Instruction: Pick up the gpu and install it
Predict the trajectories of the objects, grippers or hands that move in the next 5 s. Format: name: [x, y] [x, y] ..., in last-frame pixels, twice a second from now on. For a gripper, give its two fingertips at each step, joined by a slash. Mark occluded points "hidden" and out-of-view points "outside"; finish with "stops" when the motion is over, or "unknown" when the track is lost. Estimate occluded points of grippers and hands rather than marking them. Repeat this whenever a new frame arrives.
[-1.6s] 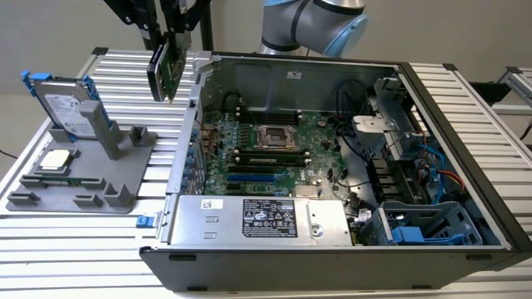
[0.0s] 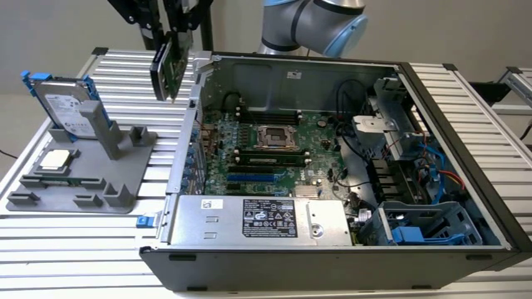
graphics card: [170, 65] [172, 65] [173, 65] [176, 65] [179, 65] [182, 65] [185, 65] [187, 65] stops
gripper: [171, 55]/[171, 55] [172, 55]/[172, 55] [174, 55]/[174, 55] [176, 55]/[176, 55] [179, 55]/[179, 55] [183, 55]/[183, 55] [187, 56]/[187, 56] [190, 56]/[190, 56] stops

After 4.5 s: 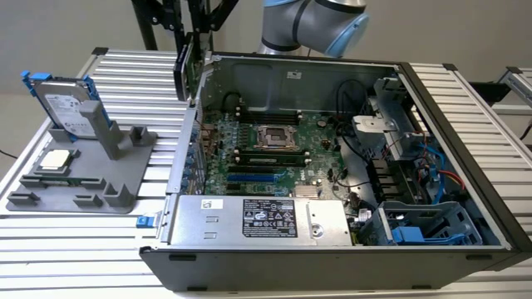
graphics card: [189, 65] [189, 65] [191, 65] [193, 65] [196, 65] [199, 65] [202, 65] [203, 65] [205, 64] stops
gripper: [191, 56]/[191, 56] [191, 56]/[191, 56] [192, 56]/[192, 56] [192, 56]/[192, 56] [195, 56]/[195, 56] [201, 55]/[201, 55] [205, 55]/[205, 55] [209, 54]/[209, 54] stops

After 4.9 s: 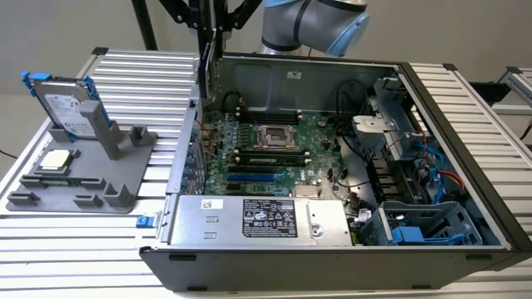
graphics card: [209, 64] [212, 63] [216, 63] [219, 62] [222, 62] [226, 62] [230, 62] [232, 62] [236, 62] [239, 62] [243, 62]
gripper: [212, 54]/[212, 54] [215, 54]/[215, 54] [218, 53]/[218, 53] [222, 53]/[222, 53] [225, 53]/[225, 53] [229, 53]/[229, 53] [231, 53]/[231, 53] [235, 53]/[235, 53] [238, 53]/[238, 53] [241, 53]/[241, 53] [244, 53]/[244, 53]

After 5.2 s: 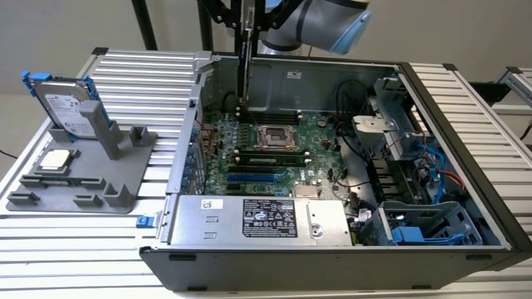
graphics card: [244, 62] [254, 62] [263, 62] [271, 62] [280, 62] [287, 62] [291, 62] [296, 62] stops
gripper: [246, 53]/[246, 53] [253, 53]/[253, 53] [262, 54]/[262, 54] [271, 54]/[271, 54] [280, 54]/[280, 54] [287, 54]/[287, 54] [293, 55]/[293, 55] stops

